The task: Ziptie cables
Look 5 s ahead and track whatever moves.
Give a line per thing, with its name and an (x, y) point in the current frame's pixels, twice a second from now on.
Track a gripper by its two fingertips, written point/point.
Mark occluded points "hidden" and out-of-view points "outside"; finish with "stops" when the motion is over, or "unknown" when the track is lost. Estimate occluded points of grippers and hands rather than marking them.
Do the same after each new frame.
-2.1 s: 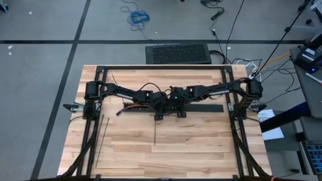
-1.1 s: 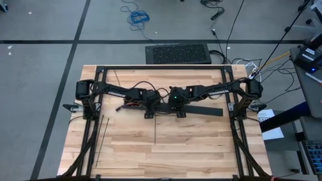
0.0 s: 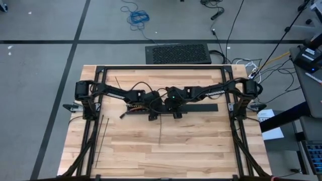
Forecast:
slotted cable duct base: (157, 109) (157, 109) (158, 110) (160, 111) (157, 112) (161, 113) (165, 113) stops
orange and black cable bundle: (152, 110) (152, 110) (153, 110) (155, 112) (151, 112) (156, 113) (160, 113) stops
black zip tie: (122, 93) (122, 93) (123, 93) (124, 95) (122, 95) (126, 97) (130, 98) stops
black zip tie: (160, 128) (159, 129) (161, 129) (163, 131) (159, 132) (163, 133) (169, 132) stops
robot's left gripper: (159, 105)/(160, 114) (153, 104)/(153, 114) (152, 107)/(152, 115) (156, 109)/(156, 116) (150, 108)/(149, 115) (157, 110)/(157, 117) (161, 109)/(161, 117) (160, 110)/(160, 117) (159, 109)/(159, 120) (153, 106)/(153, 116) (154, 107)/(154, 118)
robot's right gripper: (167, 109)/(167, 109) (168, 110)/(168, 110) (168, 110)/(168, 110) (164, 112)/(164, 112) (163, 112)/(163, 112) (162, 115)/(162, 115) (163, 111)/(163, 111) (167, 114)/(167, 114) stops

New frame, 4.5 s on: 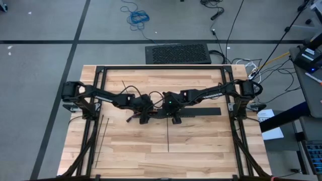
dark gray duct cover: (189, 112) (189, 112) (189, 112) (187, 112) (184, 110) (183, 108) (182, 107) (182, 107) (183, 107) (181, 109) (179, 110)
black zip tie: (129, 98) (129, 98) (129, 98) (129, 98) (125, 105) (124, 107) (124, 107) (124, 107) (125, 106) (126, 104) (126, 104)
robot's left gripper: (153, 106)/(153, 116) (154, 107)/(154, 118) (157, 108)/(157, 118) (157, 111)/(157, 117) (156, 114)/(155, 122) (150, 114)/(151, 122) (149, 114)/(152, 122) (151, 113)/(154, 120) stops
robot's right gripper: (167, 115)/(167, 115) (166, 115)/(166, 115) (166, 116)/(166, 116) (163, 115)/(163, 115) (163, 116)/(163, 116) (162, 115)/(162, 115) (161, 115)/(161, 115) (159, 115)/(159, 115) (157, 113)/(157, 113) (164, 112)/(164, 112) (160, 115)/(160, 115)

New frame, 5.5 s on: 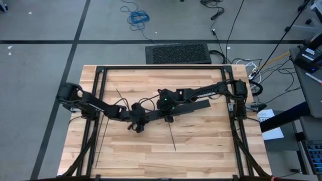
dark gray duct cover: (179, 110) (178, 108) (177, 106) (176, 108) (173, 110) (172, 111) (172, 111) (172, 111) (171, 109) stops
black zip tie: (171, 132) (170, 131) (172, 128) (172, 130) (172, 131) (173, 131) (173, 131) (173, 131) (174, 128) (175, 127) (178, 126)
robot's left gripper: (147, 114)/(149, 123) (144, 113)/(146, 120) (145, 112)/(147, 119) (146, 113)/(148, 120) (147, 113)/(149, 120) (148, 113)/(148, 120) (139, 111)/(141, 119) (139, 115)/(141, 122) (141, 115)/(143, 123) stops
robot's right gripper: (160, 115)/(160, 115) (159, 114)/(159, 114) (155, 115)/(155, 115) (163, 110)/(163, 110) (156, 115)/(156, 115) (156, 115)/(156, 115) (156, 115)/(156, 115) (156, 114)/(156, 114) (156, 114)/(156, 114) (154, 116)/(154, 116) (157, 109)/(157, 109)

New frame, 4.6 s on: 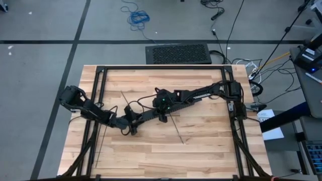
robot's left gripper: (142, 114)/(144, 121) (143, 114)/(145, 121) (145, 113)/(146, 120) (145, 113)/(146, 120) (146, 113)/(147, 121) (146, 109)/(148, 120) (131, 90)/(135, 100) (123, 91)/(126, 101) (129, 97)/(131, 107) stops
robot's right gripper: (153, 116)/(153, 116) (160, 108)/(160, 108) (154, 113)/(154, 113) (154, 113)/(154, 113) (153, 112)/(153, 111) (157, 105)/(157, 97) (171, 98)/(173, 90) (194, 99)/(196, 92) (198, 105)/(199, 98) (199, 107)/(199, 100) (200, 105)/(200, 97)

